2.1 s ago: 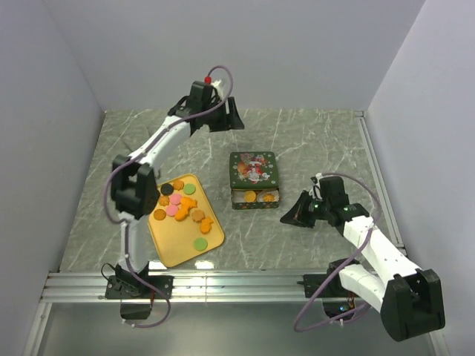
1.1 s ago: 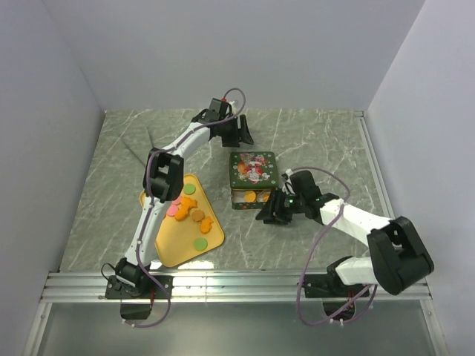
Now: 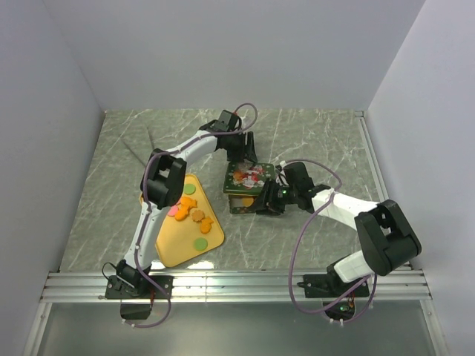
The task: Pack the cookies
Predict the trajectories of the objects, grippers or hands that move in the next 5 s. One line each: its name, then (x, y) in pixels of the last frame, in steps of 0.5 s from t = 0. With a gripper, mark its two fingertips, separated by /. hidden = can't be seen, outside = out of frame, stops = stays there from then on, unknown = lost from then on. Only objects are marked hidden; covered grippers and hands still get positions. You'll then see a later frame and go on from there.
green Christmas tin lid: (249, 179) (249, 180) (251, 181) (252, 185) (254, 191) (254, 194) stops
robot's left gripper: (244, 163)/(257, 162) (242, 162)/(254, 161) (241, 159)/(253, 158) (243, 164)/(256, 164) (244, 169)/(256, 170) (244, 172)/(255, 172) (243, 173)/(254, 174) (240, 174)/(252, 175) (228, 164)/(244, 164) (205, 134)/(224, 131) (170, 143)/(195, 138)
robot's right gripper: (250, 208)/(256, 212) (251, 210)/(257, 213) (252, 212)/(258, 216) (252, 211)/(258, 214) (252, 208)/(259, 211) (247, 194)/(248, 195) (245, 208)/(245, 208) (247, 209)/(247, 209) (250, 209)/(250, 209) (249, 178)/(249, 178) (272, 175)/(275, 175)

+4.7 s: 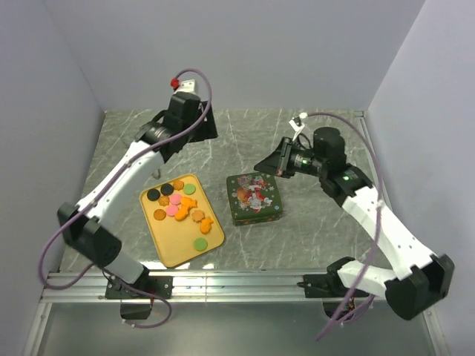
robot's left gripper: (193, 132)/(214, 128) (154, 156)/(180, 148) (141, 175)/(166, 167) (139, 191)/(165, 186) (137, 188)/(160, 182) (138, 171)/(159, 167) stops
robot's right gripper: (255, 167)/(255, 167) (283, 184)/(291, 183) (291, 194)/(309, 192) (289, 193)/(309, 192) (285, 193)/(305, 191) (292, 188)/(313, 187) (296, 183)/(320, 183) (316, 176)/(340, 181) (312, 170)/(335, 173) stops

